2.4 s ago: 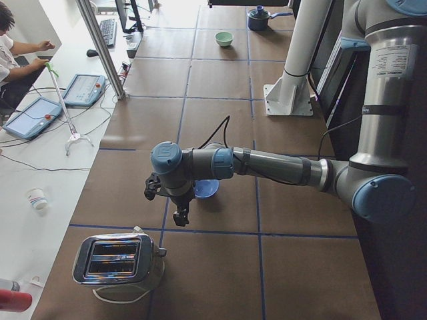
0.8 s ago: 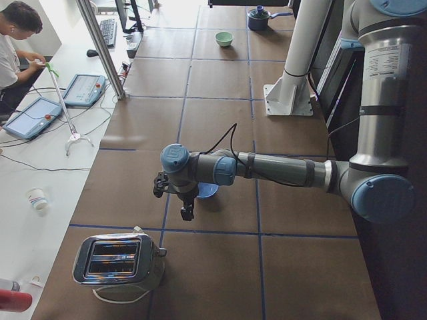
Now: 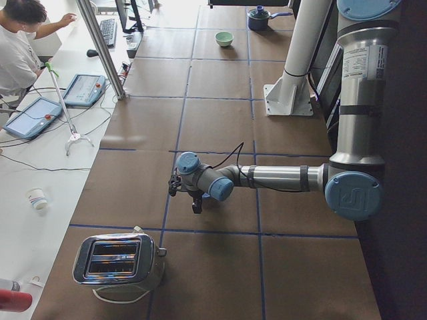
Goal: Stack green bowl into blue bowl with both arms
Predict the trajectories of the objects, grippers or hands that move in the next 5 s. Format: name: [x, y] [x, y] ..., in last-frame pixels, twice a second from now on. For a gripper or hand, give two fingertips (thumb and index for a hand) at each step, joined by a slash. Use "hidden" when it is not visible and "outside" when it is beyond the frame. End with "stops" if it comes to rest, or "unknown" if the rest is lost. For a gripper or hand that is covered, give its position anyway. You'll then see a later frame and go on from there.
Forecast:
blue bowl: [206, 187] [204, 154] [203, 121] [203, 96] [209, 95] [214, 93] stops
hand on the right: [72, 21]/[77, 17] [75, 21]/[80, 17] [79, 21]/[83, 17] [79, 25]/[83, 21] [68, 39]/[72, 36] [57, 53]/[61, 51] outside outside outside outside outside
robot's left gripper: [200, 210]/[202, 192] [199, 196]/[200, 190] [194, 138]/[194, 137] [208, 101]/[208, 100] [215, 98]/[215, 98] [216, 102]/[216, 101] [214, 99]/[213, 88] [207, 92]/[206, 78] [204, 92]/[204, 78] [203, 93]/[202, 79] [201, 89]/[200, 74]
robot's right gripper: [211, 10]/[210, 5] [212, 10]/[210, 6] [212, 11]/[210, 6] [211, 11]/[209, 7] [211, 11]/[209, 7] [211, 11]/[209, 7] [211, 14]/[209, 9] [215, 24]/[213, 20] [220, 35]/[219, 31] [222, 39]/[222, 35] [221, 39]/[221, 38]

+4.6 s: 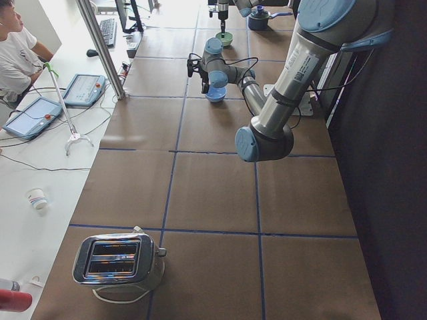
green bowl: [224, 39] hidden hidden hidden [213, 83] [214, 87] [214, 91] stops
hand on the left: [41, 70]/[43, 67] [44, 64]/[48, 61] [47, 58]/[52, 56] [44, 63]/[49, 60] [41, 67]/[45, 64] stops
robot's left gripper: [203, 93]/[202, 79] [200, 87]/[199, 73] [197, 81]/[196, 66] [196, 81]/[195, 66] [196, 81]/[195, 66] [196, 81]/[195, 66] [196, 82]/[195, 66] [197, 92]/[196, 77] [193, 119]/[194, 104] [174, 163]/[182, 147] [167, 198]/[178, 179]
robot's right gripper: [222, 39]/[222, 36] [220, 39]/[220, 39] [213, 59]/[213, 59] [217, 76]/[217, 76] [216, 81]/[216, 81] [214, 83]/[215, 83] [214, 86]/[216, 84] [207, 67]/[211, 65] [198, 41]/[201, 38] [203, 22]/[202, 16] [206, 10]/[204, 5]

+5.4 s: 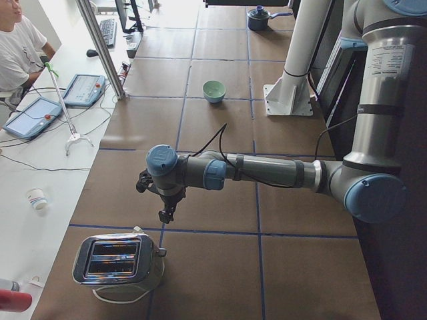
hand on the left: [40, 69]/[43, 67] [40, 69]/[43, 67] [40, 69]/[43, 67] [40, 68]/[43, 66] [40, 64]/[44, 66] [40, 61]/[44, 65] [34, 52]/[38, 55] [21, 36]/[25, 35] [11, 23]/[15, 19] [13, 26]/[17, 23] [27, 43]/[33, 43]
robot's left gripper: [172, 218]/[183, 197] [176, 224]/[185, 201] [184, 220]/[190, 198] [188, 224]/[194, 201] [199, 226]/[203, 202] [200, 227]/[204, 204] [198, 228]/[203, 204] [195, 227]/[200, 203] [194, 227]/[200, 203] [195, 229]/[201, 205] [195, 233]/[201, 210]

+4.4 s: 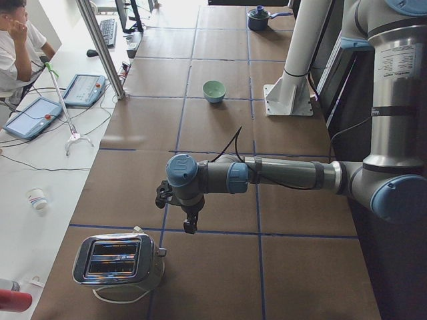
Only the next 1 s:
hand on the left: [11, 24]/[15, 20] [25, 41]/[31, 41] [39, 58]/[46, 61]
robot's left gripper: [195, 229]/[201, 205] [196, 232]/[201, 208] [194, 238]/[200, 214]

